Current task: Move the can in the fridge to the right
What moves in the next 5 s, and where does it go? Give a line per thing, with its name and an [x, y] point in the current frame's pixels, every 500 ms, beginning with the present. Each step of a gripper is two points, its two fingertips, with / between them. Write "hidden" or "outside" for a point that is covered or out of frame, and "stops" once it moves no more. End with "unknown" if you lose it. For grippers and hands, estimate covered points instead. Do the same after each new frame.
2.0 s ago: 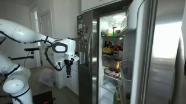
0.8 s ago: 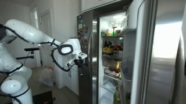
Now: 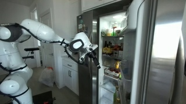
gripper: [100, 68]/[99, 64] [109, 65]/[108, 62] [115, 62]/[113, 60] [118, 61]/[116, 59] [122, 61]/[120, 59] [125, 62]/[122, 60] [126, 64]/[124, 62] [126, 64]/[125, 63] [127, 64]/[125, 63] [129, 65]/[127, 64] [130, 66]/[129, 65]

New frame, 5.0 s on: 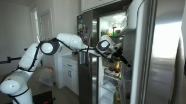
can with blue label: [128, 71] [129, 72] [129, 74] [128, 75] [127, 76] stops
gripper: [130, 66]/[129, 65] [131, 68]/[130, 66] [131, 69]/[130, 67] [131, 71]/[130, 69] [130, 73]/[130, 70] [131, 75]/[131, 72] [130, 75]/[131, 72] [129, 75]/[130, 71] [129, 71]/[129, 67] [125, 65]/[126, 62] [117, 64]/[118, 61]

